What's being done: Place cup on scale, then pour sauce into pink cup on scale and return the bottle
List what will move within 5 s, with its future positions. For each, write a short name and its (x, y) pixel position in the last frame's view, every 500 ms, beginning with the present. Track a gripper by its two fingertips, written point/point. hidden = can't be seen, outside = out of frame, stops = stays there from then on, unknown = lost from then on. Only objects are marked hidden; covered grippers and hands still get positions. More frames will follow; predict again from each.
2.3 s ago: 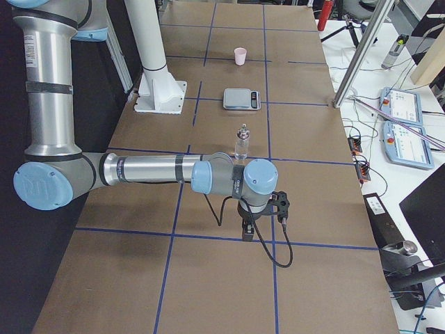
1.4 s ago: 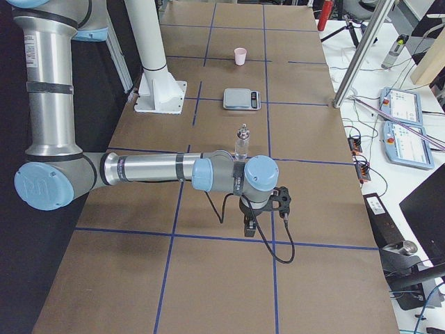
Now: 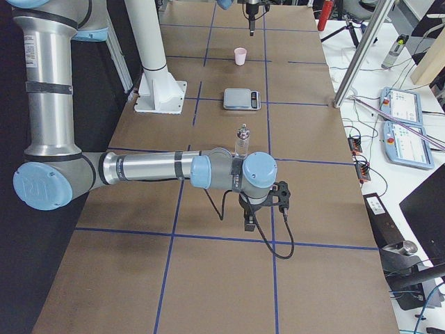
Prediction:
pink cup: (240, 56) (240, 56) (240, 56) (240, 56) (240, 55) (242, 52) (243, 49) (244, 50) (242, 66) (241, 73) (241, 81)
robot's left gripper: (250, 30)/(251, 36) (245, 37)/(247, 44) (240, 42)/(243, 50) (238, 45)/(240, 52) (238, 48)/(239, 53) (239, 51)/(239, 52) (240, 42)/(240, 42) (243, 43)/(243, 43) (239, 61)/(240, 61) (240, 80)/(240, 80) (239, 82)/(239, 82)
robot's right gripper: (248, 199)/(248, 224) (248, 199)/(248, 224) (248, 199)/(248, 224) (248, 199)/(249, 224) (249, 198)/(249, 223) (249, 196)/(250, 221) (251, 194)/(252, 219) (256, 182)/(257, 206) stops

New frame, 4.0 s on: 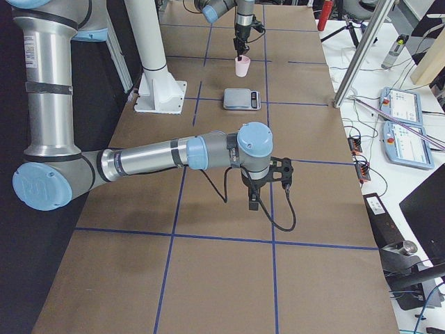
pink cup: (242, 66) (242, 73) (241, 80) (241, 87) hidden hidden hidden (241, 88) stops
robot's left gripper: (239, 60)/(240, 60) (240, 79)/(240, 80) (239, 82)/(239, 82) (238, 83)/(238, 83) (233, 73)/(241, 80) (234, 56)/(242, 63) (237, 47)/(243, 53) (241, 34)/(245, 41) (247, 18)/(250, 25) (250, 9)/(251, 17) outside/(252, 5)
robot's right gripper: (255, 181)/(254, 205) (255, 180)/(255, 204) (255, 180)/(255, 204) (255, 180)/(255, 205) (256, 177)/(256, 201) (251, 152)/(253, 174) (235, 114)/(235, 134) (228, 96)/(225, 114) (222, 106)/(219, 120) (217, 120)/(215, 135) (225, 125)/(223, 140)

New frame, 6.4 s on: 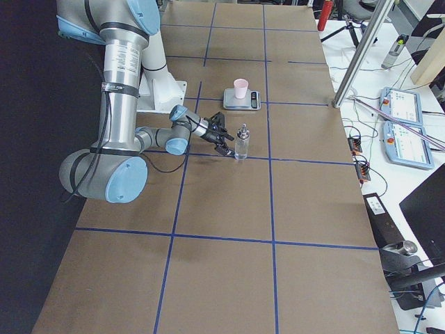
clear glass bottle with metal spout: (242, 143) (242, 143) (242, 143) (242, 143) (244, 142) (249, 129) (259, 100) (260, 84) (250, 82) (247, 84) (247, 88)
robot's left gripper: outside/(253, 1) outside/(253, 1) outside/(253, 1) outside/(254, 0) outside outside outside outside outside stops
robot's right gripper: (233, 141)/(234, 154) (234, 141)/(235, 154) (238, 142)/(239, 155) (242, 138)/(244, 151) (246, 139)/(247, 152) (254, 134)/(255, 144) (263, 108)/(266, 117) (263, 81)/(267, 87) (251, 84)/(254, 85) (249, 87)/(253, 86) (250, 94)/(254, 90)

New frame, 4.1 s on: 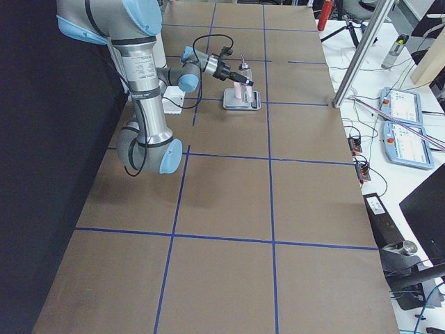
clear glass bottle with metal spout: (247, 81) (247, 85) (247, 90) (246, 94) (248, 95) (251, 93) (252, 93) (253, 90) (254, 88) stops
robot's right gripper: (249, 84)/(253, 85) (250, 88)/(253, 86) (250, 95)/(254, 91) (249, 98)/(252, 92) (252, 97)/(255, 89) (256, 96)/(258, 87) (257, 96)/(259, 86) (257, 95)/(259, 84) (258, 91)/(260, 79) stops

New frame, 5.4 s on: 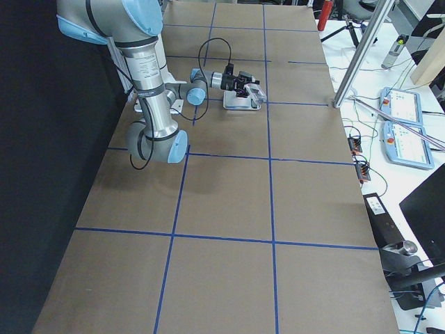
clear glass bottle with metal spout: (254, 92) (252, 91) (250, 88) (249, 88) (256, 103) (259, 120) (260, 134) (257, 141) (254, 142) (251, 144) (250, 145)
robot's right gripper: (258, 93)/(260, 84) (256, 93)/(259, 87) (254, 86)/(258, 84) (252, 87)/(255, 92) (261, 101)/(262, 109) (266, 124)/(265, 134) (267, 133)/(265, 143) (264, 139)/(261, 149) (260, 140)/(257, 149) (257, 142)/(254, 151) (256, 143)/(253, 152)

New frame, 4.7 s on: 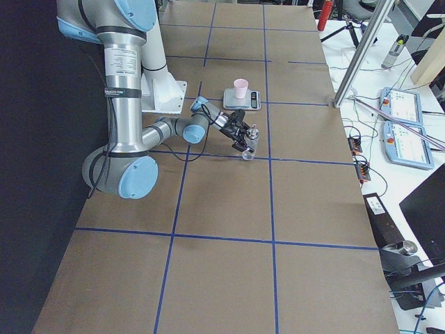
robot's right gripper: (256, 142)/(253, 152) (255, 143)/(253, 153) (255, 143)/(252, 153) (254, 144)/(251, 153) (254, 143)/(251, 153) (253, 141)/(249, 154) (248, 140)/(244, 154) (234, 139)/(229, 151) (215, 128)/(209, 139) (204, 110)/(198, 121) (215, 96)/(212, 109)

